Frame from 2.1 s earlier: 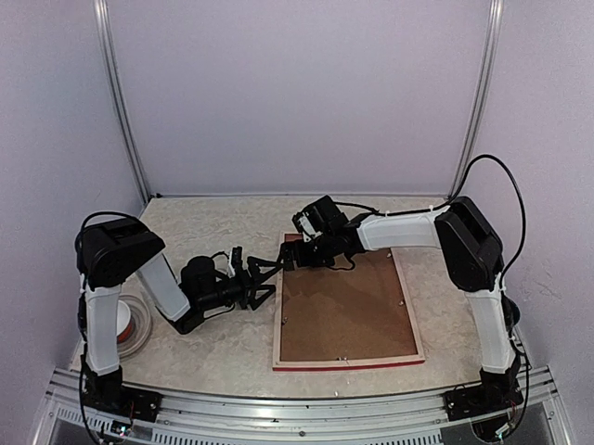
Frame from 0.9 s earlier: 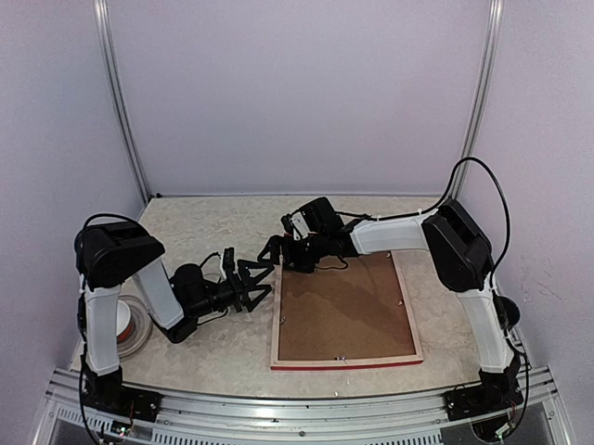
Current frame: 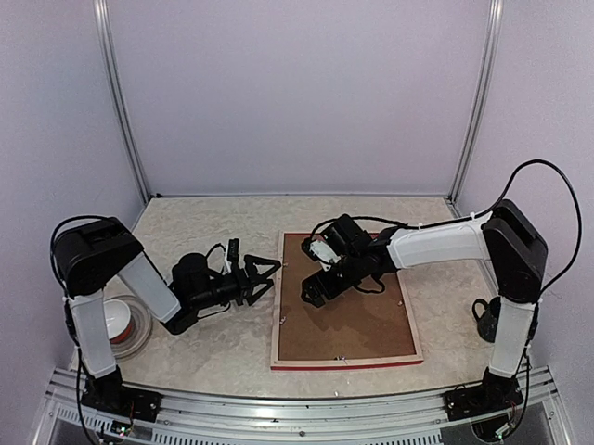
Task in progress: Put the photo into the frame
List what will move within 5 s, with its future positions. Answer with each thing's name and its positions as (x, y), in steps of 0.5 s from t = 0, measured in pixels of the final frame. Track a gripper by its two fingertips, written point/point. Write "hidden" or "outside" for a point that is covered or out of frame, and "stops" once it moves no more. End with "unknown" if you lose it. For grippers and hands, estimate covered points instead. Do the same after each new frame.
robot's right gripper: (303, 298)/(329, 282) (289, 317)/(313, 293) (282, 323)/(305, 296) (282, 322)/(306, 295) (281, 318)/(306, 292) (278, 309)/(306, 285) (278, 309)/(306, 285) (283, 311)/(309, 284) (282, 306)/(309, 280) (285, 310)/(311, 283) (314, 328)/(336, 297)

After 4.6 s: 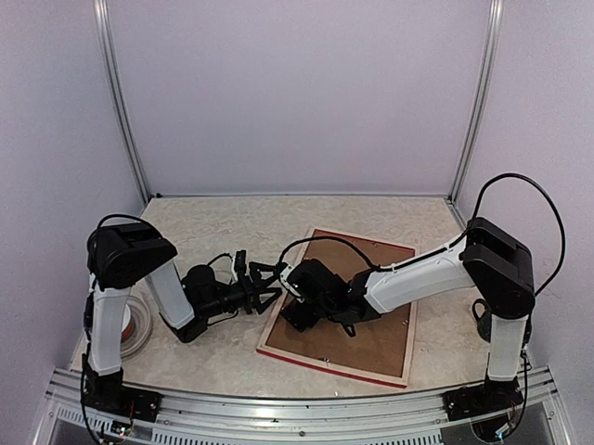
red-edged wooden picture frame: (348, 302) (348, 302) (348, 302) (348, 302) (348, 302) (338, 298) (324, 287) (328, 275) (329, 270) stops
robot's left gripper: (281, 291)/(284, 271) (265, 279)/(282, 262) (246, 309)/(274, 301) (251, 324)/(278, 321) (263, 319)/(280, 321) (251, 300)/(265, 301) (242, 271)/(255, 272) (257, 250)/(269, 252) (228, 233)/(257, 230) (221, 252)/(243, 245) (236, 247)/(256, 239)
robot's right gripper: (289, 314)/(314, 286) (325, 315)/(351, 286) (376, 233)/(407, 227) (387, 233)/(416, 226) (390, 236)/(419, 230) (386, 240)/(414, 237) (380, 262)/(408, 261) (383, 279)/(414, 276) (379, 263)/(411, 260) (313, 249)/(325, 244) (276, 262)/(276, 262)

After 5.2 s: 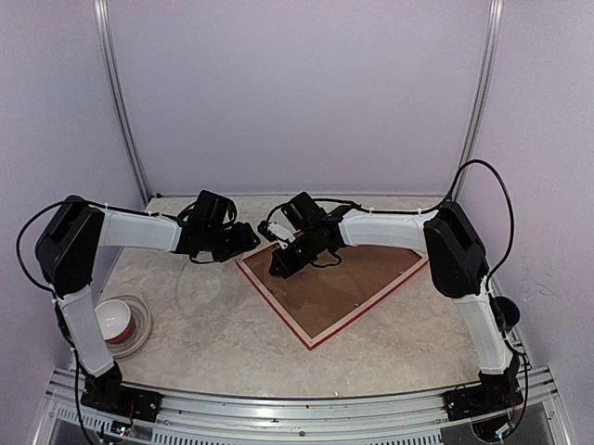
robot's left gripper: (240, 249)/(259, 241) (242, 254)/(260, 245) (244, 258)/(263, 250) (244, 257)/(262, 248) (236, 258)/(252, 246) (239, 261)/(253, 248) (243, 260)/(256, 247) (245, 259)/(258, 246) (250, 260)/(262, 247) stops
robot's right gripper: (271, 274)/(271, 274) (271, 287)/(271, 287) (271, 289)/(271, 289) (271, 290)/(271, 290) (274, 288)/(274, 288) (268, 279)/(268, 279) (263, 288)/(270, 285) (263, 289)/(271, 288) (261, 287)/(270, 284) (262, 292)/(268, 289) (259, 295)/(265, 293)

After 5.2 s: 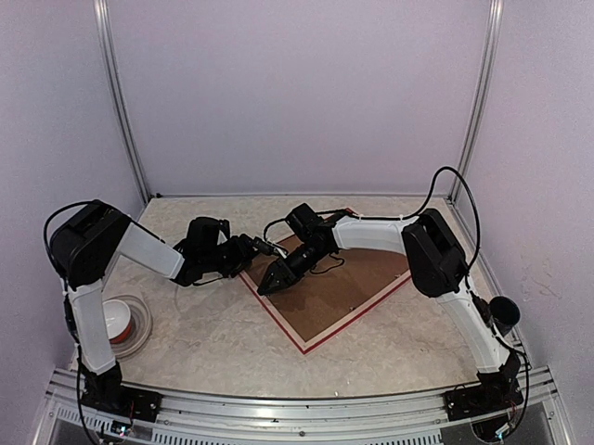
red-edged wooden picture frame: (326, 272) (326, 272) (321, 270) (321, 270) (320, 273) (311, 281) (309, 282) (309, 283) (309, 283) (319, 284) (341, 285)
robot's left gripper: (251, 261)/(264, 248) (251, 257)/(265, 244) (234, 244)/(249, 229) (241, 280)/(258, 267) (242, 276)/(259, 263) (229, 268)/(246, 254) (222, 263)/(237, 247) (215, 263)/(230, 247) (213, 260)/(227, 243) (225, 263)/(238, 247) (257, 273)/(270, 258)
robot's right gripper: (259, 295)/(265, 293) (285, 279)/(299, 274) (361, 230)/(379, 233) (387, 233)/(404, 241) (385, 251)/(403, 259) (377, 284)/(397, 288) (347, 223)/(358, 224) (252, 252)/(254, 251) (241, 275)/(243, 275) (248, 280)/(251, 280) (264, 272)/(268, 272)

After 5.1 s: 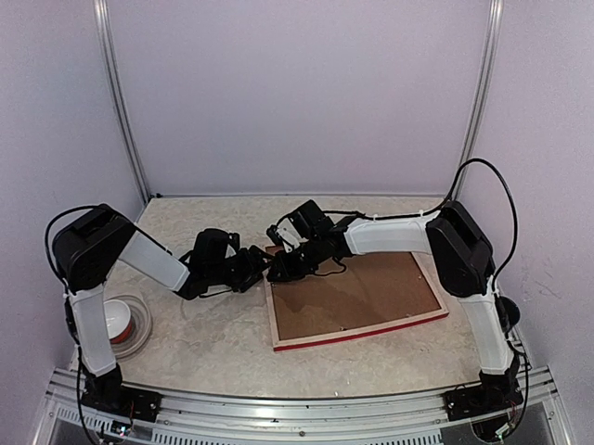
red-edged wooden picture frame: (347, 286) (347, 286) (347, 286) (347, 286) (347, 286) (346, 286) (345, 288) (349, 290) (349, 293) (349, 299) (349, 299)
robot's right gripper: (270, 279)/(273, 278) (275, 281)/(277, 280) (268, 276)/(270, 276) (272, 279)/(274, 279) (271, 282)/(273, 282) (269, 282)/(271, 282) (267, 280)/(270, 281) (270, 281)/(275, 280) (269, 280)/(273, 281) (273, 282)/(278, 282) (282, 257)/(287, 257)

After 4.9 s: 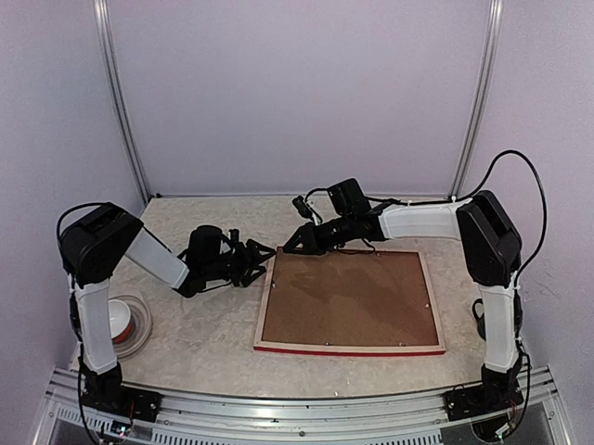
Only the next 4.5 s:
robot's right gripper: (283, 251)/(289, 252) (266, 282)/(271, 282) (266, 283)/(270, 283) (270, 284)/(274, 284) (270, 280)/(274, 281) (275, 277)/(279, 280) (272, 274)/(276, 276) (272, 276)/(276, 278) (277, 275)/(281, 278) (270, 279)/(274, 281)

